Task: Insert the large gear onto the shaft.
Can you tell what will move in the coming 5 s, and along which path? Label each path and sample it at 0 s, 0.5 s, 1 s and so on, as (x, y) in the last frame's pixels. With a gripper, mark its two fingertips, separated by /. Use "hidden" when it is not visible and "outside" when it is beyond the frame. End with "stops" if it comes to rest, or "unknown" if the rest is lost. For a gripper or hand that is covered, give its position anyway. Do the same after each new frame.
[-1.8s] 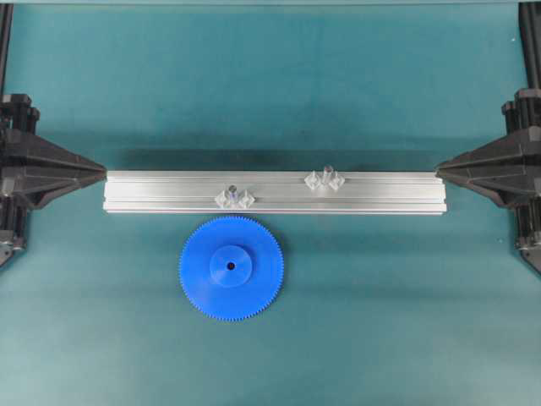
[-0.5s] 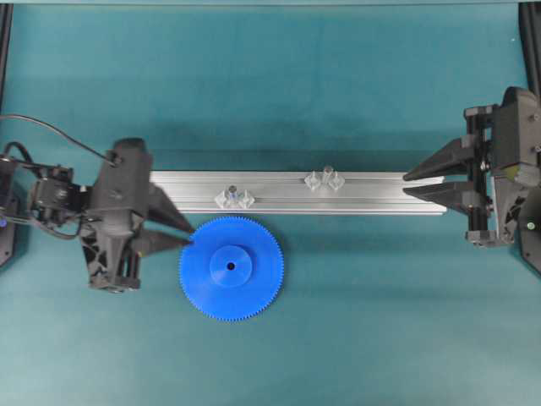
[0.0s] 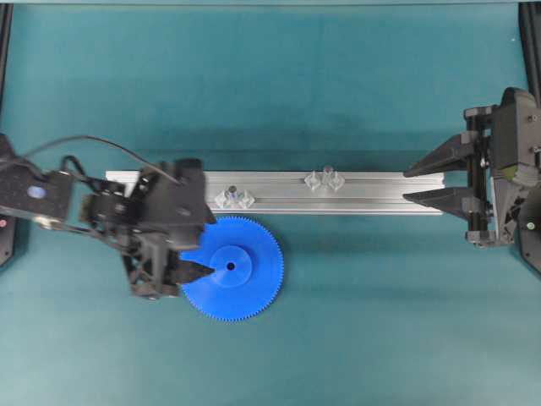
large blue gear: (231, 268) (231, 268) (231, 268) (231, 268) (231, 268) (231, 268) (231, 268) (231, 268) (231, 268) (240, 265) (275, 219)
robot's left gripper: (216, 218)/(212, 277) (230, 230)/(228, 285) (236, 233)/(234, 287) (240, 238)/(238, 293) (239, 241)/(237, 295) (239, 242)/(237, 296) (237, 244)/(237, 294) (236, 248)/(236, 294) (239, 247)/(236, 293) (244, 242)/(240, 290) (272, 201)/(265, 254)
robot's right gripper: (406, 200)/(406, 169) (408, 202)/(408, 171) (418, 203)/(418, 172) (421, 203)/(421, 173) (421, 204)/(421, 173) (422, 206)/(421, 175) (422, 207)/(421, 177) (422, 208)/(421, 178) (422, 210)/(422, 180) (425, 209)/(425, 179) (426, 207)/(425, 177)

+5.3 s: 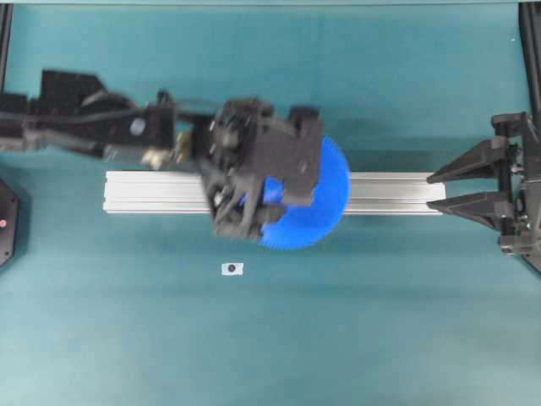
large blue gear: (294, 194) (332, 171) (338, 172) (338, 172) (337, 172) (336, 173) (334, 173) (330, 167) stops
robot's left gripper: (297, 158)/(290, 212) (339, 147)/(331, 197) (350, 149)/(343, 198) (340, 143)/(334, 192) (339, 144)/(334, 192) (334, 145)/(330, 194) (323, 148)/(319, 196) (323, 139)/(320, 187) (330, 134)/(328, 186) (332, 131)/(329, 185) (337, 131)/(335, 186)
robot's right gripper: (431, 206)/(430, 175) (441, 204)/(440, 173) stops

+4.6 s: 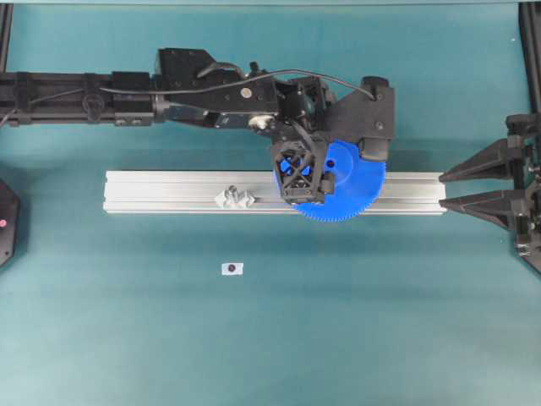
large blue gear: (330, 167) (329, 171) (327, 175) stops
robot's left gripper: (332, 131)/(330, 185) (338, 130)/(336, 186) (336, 131)/(333, 187) (339, 127)/(336, 184) (322, 107)/(320, 169) (273, 99)/(275, 165) (227, 103)/(229, 168) (197, 117)/(197, 184) (181, 129)/(179, 196) (164, 132)/(162, 198) (138, 138)/(136, 198)
robot's right gripper: (442, 205)/(441, 175) (442, 204)/(441, 175) (442, 205)/(441, 175) (442, 204)/(441, 175) (456, 204)/(455, 175) (459, 206)/(458, 176) (459, 203)/(458, 174) stops

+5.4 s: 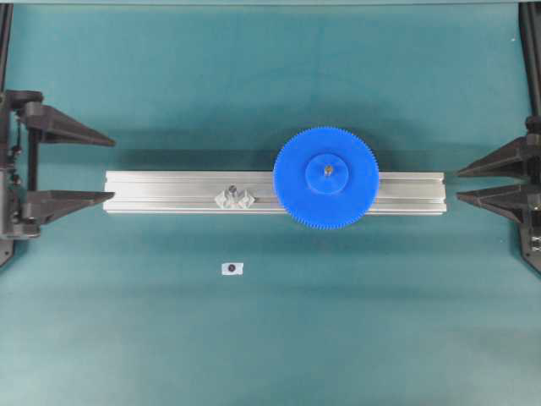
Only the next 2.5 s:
robot's left gripper: (115, 143)/(112, 202) (97, 152)/(94, 205) (96, 154)/(93, 206) (93, 156)/(90, 208) (91, 159)/(89, 210) (91, 166)/(88, 212)

